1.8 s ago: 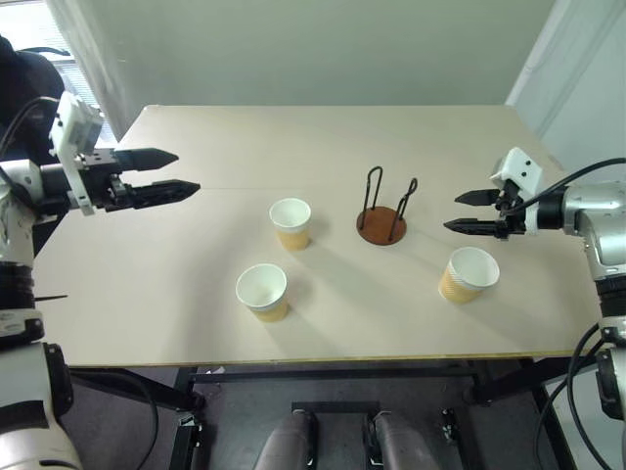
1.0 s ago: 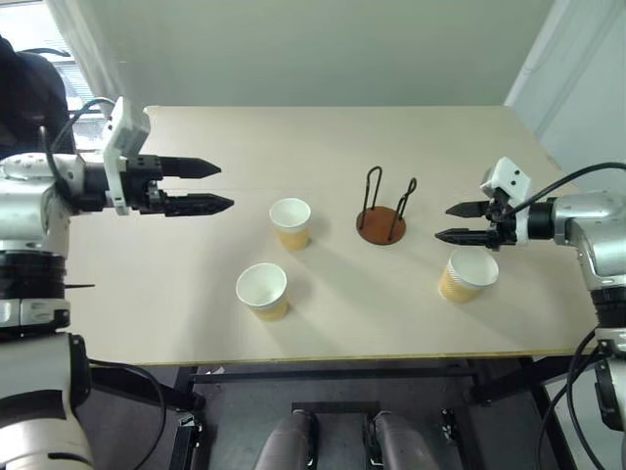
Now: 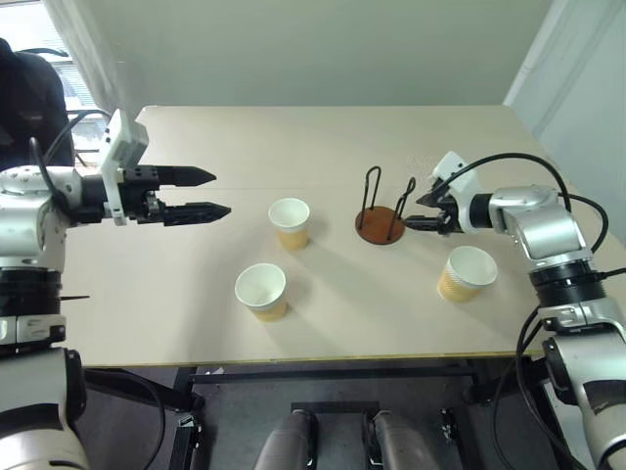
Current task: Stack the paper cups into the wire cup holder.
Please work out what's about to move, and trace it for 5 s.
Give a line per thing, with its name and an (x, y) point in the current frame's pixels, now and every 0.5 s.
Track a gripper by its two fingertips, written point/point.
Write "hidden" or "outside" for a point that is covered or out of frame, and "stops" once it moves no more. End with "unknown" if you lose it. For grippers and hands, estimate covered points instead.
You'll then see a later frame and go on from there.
wire cup holder with wooden base: (383, 211) (383, 211) (380, 210) (379, 210) (378, 210) (386, 215) (385, 225) (369, 234) (370, 239) (374, 238) (376, 238)
left gripper: (217, 177)/(232, 210) (217, 177)/(232, 210) (216, 173)/(232, 205) (216, 172)/(231, 205) (215, 172)/(231, 205) (214, 176)/(229, 207) (215, 181)/(229, 211) (212, 180)/(226, 211) (212, 180)/(226, 211) (228, 186)/(236, 221) (243, 184)/(248, 221)
right gripper: (416, 202)/(401, 221) (413, 196)/(396, 216) (401, 195)/(386, 216) (397, 198)/(383, 217) (391, 209)/(386, 217) (399, 213)/(396, 219) (398, 219)/(396, 224) (383, 230)/(381, 235) (392, 230)/(387, 248) (422, 202)/(416, 227) (454, 229)/(456, 263)

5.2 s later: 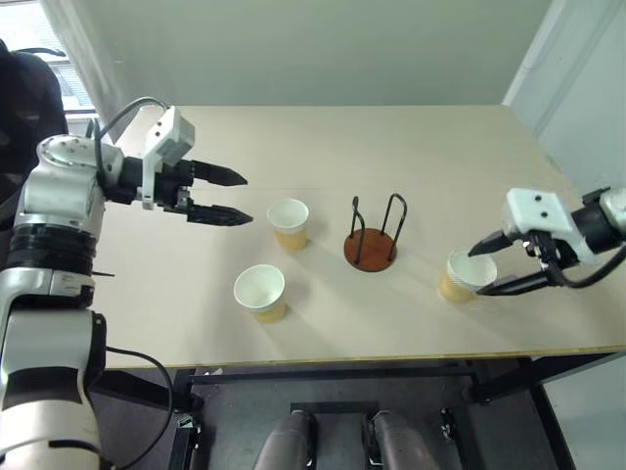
yellow and white paper cup: (468, 274) (469, 275) (472, 274) (470, 235) (467, 172) (443, 161) (419, 175) (396, 189) (388, 204) (379, 221) (378, 224)
left gripper: (248, 182)/(253, 218) (241, 180)/(246, 216) (241, 180)/(246, 216) (244, 184)/(248, 221) (248, 191)/(251, 229) (252, 195)/(254, 233) (253, 194)/(255, 232) (254, 194)/(255, 232) (253, 193)/(255, 231) (251, 192)/(254, 230) (242, 195)/(235, 237)
right gripper: (468, 255)/(475, 292) (473, 264)/(484, 300) (478, 281)/(481, 293) (476, 248)/(477, 255) (475, 187)/(474, 194) (453, 176)/(450, 183) (431, 189)/(429, 196) (409, 202)/(408, 209) (404, 186)/(404, 206) (398, 166)/(400, 201) (422, 183)/(420, 217)

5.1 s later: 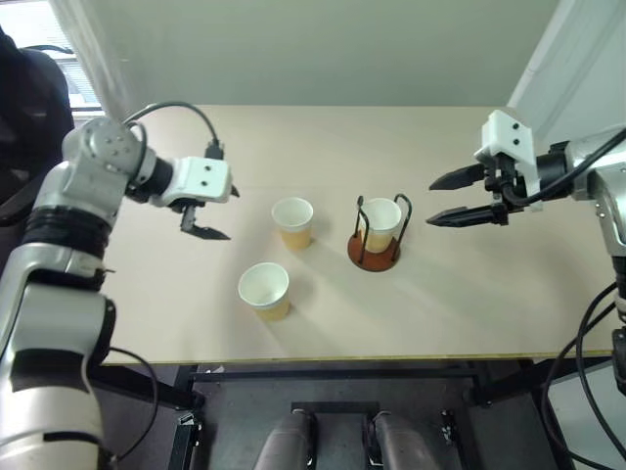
yellow and white paper cup: (291, 223) (291, 223) (291, 223) (292, 223) (295, 223) (296, 223) (296, 223) (296, 223) (295, 223) (286, 216) (277, 185)
left gripper: (240, 196)/(231, 239) (270, 196)/(254, 236) (267, 204)/(250, 243) (267, 215)/(253, 243) (269, 225)/(260, 240) (271, 233)/(266, 239) (279, 216)/(265, 235) (286, 205)/(266, 234) (288, 219)/(272, 243) (275, 222)/(271, 227) (268, 190)/(264, 196)
right gripper: (428, 188)/(425, 221) (434, 193)/(434, 226) (445, 156)/(443, 188) (446, 159)/(444, 191) (447, 162)/(445, 193) (447, 165)/(445, 197) (449, 167)/(447, 198) (451, 167)/(449, 199) (453, 166)/(450, 198) (457, 168)/(454, 199) (477, 176)/(473, 204)

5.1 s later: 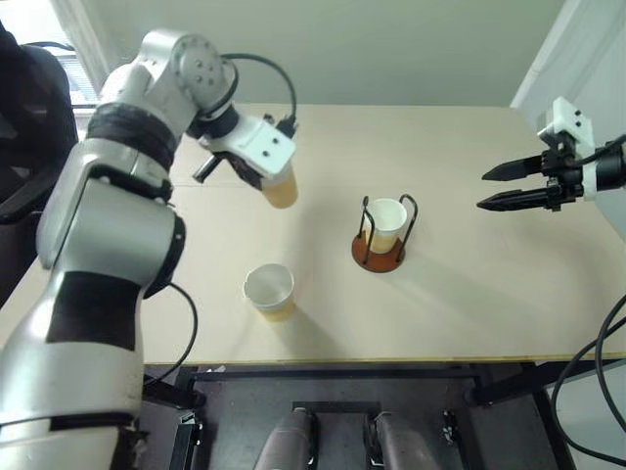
yellow and white paper cup: (275, 178) (335, 165) (364, 163) (381, 174) (382, 180) (386, 204) (385, 222) (388, 225) (385, 225) stops
left gripper: (266, 184)/(262, 190) (325, 171)/(321, 177) (352, 167)/(348, 173) (367, 178)/(363, 184) (369, 184)/(365, 190) (381, 179)/(357, 201) (387, 160)/(348, 202) (298, 181)/(264, 226) (265, 223)/(225, 262) (252, 268)/(202, 300) (257, 290)/(215, 311)
right gripper: (481, 177)/(476, 205) (485, 187)/(480, 212) (489, 190)/(484, 215) (491, 192)/(486, 218) (492, 193)/(487, 219) (492, 194)/(487, 221) (493, 193)/(488, 220) (463, 212)/(465, 242) (454, 216)/(458, 247) stops

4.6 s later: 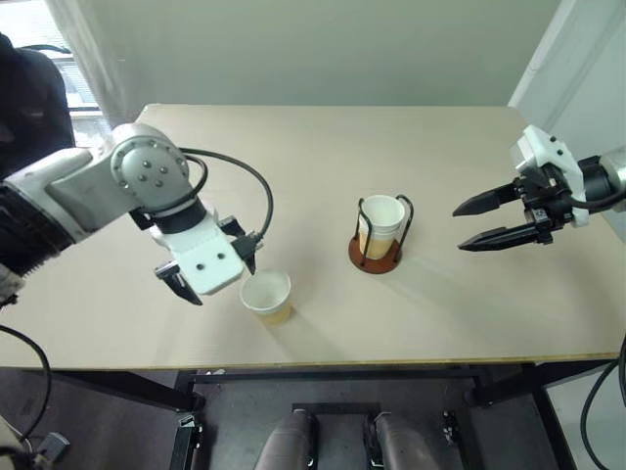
yellow and white paper cup: (267, 297) (267, 297) (261, 300) (266, 251) (285, 201) (329, 169) (368, 162) (381, 172) (384, 184) (386, 188) (389, 205)
left gripper: (253, 274)/(202, 305) (258, 294)/(219, 313) (246, 305)/(240, 308) (253, 258)/(247, 262) (274, 207)/(268, 212) (316, 175)/(310, 181) (352, 170)/(346, 176) (365, 180)/(359, 186) (369, 191)/(363, 196) (371, 194)/(366, 199) (382, 186)/(358, 207)
right gripper: (452, 214)/(457, 247) (451, 214)/(456, 247) (451, 214)/(456, 246) (459, 200)/(460, 230) (459, 190)/(461, 222) (462, 188)/(467, 221) (468, 189)/(473, 222) (469, 189)/(475, 223) (469, 190)/(475, 224) stops

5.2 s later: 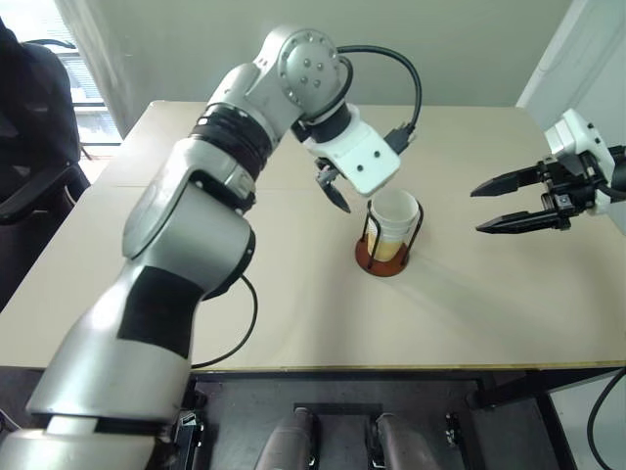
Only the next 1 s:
left gripper: (391, 174)/(350, 212) (391, 164)/(349, 205) (256, 87)/(276, 138)
right gripper: (469, 195)/(475, 229) (480, 178)/(483, 213) (487, 164)/(480, 194)

